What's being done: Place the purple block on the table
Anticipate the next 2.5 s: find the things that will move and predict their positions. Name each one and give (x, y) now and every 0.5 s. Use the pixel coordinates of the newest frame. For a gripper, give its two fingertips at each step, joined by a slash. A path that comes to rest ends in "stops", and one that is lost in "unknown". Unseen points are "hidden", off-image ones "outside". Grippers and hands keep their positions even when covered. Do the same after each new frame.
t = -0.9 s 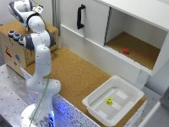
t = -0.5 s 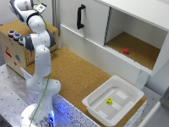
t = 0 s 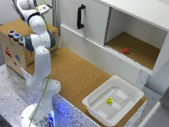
gripper: (36, 24)/(33, 25) (40, 28)/(37, 29) (48, 37)/(44, 38) (55, 46)/(51, 47) (60, 58)/(57, 57) (62, 64)/(58, 63)

